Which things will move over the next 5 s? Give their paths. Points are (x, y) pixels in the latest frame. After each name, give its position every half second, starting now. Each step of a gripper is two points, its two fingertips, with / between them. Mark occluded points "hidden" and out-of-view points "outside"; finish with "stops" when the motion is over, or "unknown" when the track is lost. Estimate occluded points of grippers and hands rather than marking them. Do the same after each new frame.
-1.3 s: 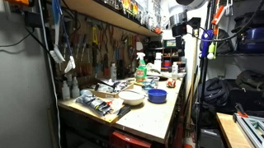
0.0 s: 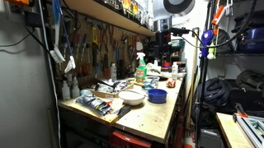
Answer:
gripper: (168, 63)/(161, 66) (167, 62)/(160, 65) (164, 66)/(154, 70) (168, 75)/(155, 80) (169, 75)/(156, 81) (168, 81)/(154, 85) (161, 82)/(147, 84) (159, 82)/(145, 84) (157, 84)/(147, 85) (152, 86)/(149, 86) (149, 82)/(148, 82)

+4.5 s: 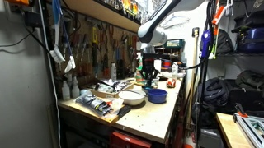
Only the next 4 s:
black marker: (149, 83) (146, 80) (146, 71) (143, 68) (140, 70) (138, 78) (136, 88) (135, 94) (135, 96)
gripper: (151, 86)/(149, 86) (148, 81)/(148, 81) (149, 71)/(148, 71) (149, 64)/(148, 64) (149, 67)/(148, 67) (147, 76)/(146, 75) (143, 90)/(143, 90) (144, 96)/(143, 97) (145, 96)/(139, 98)

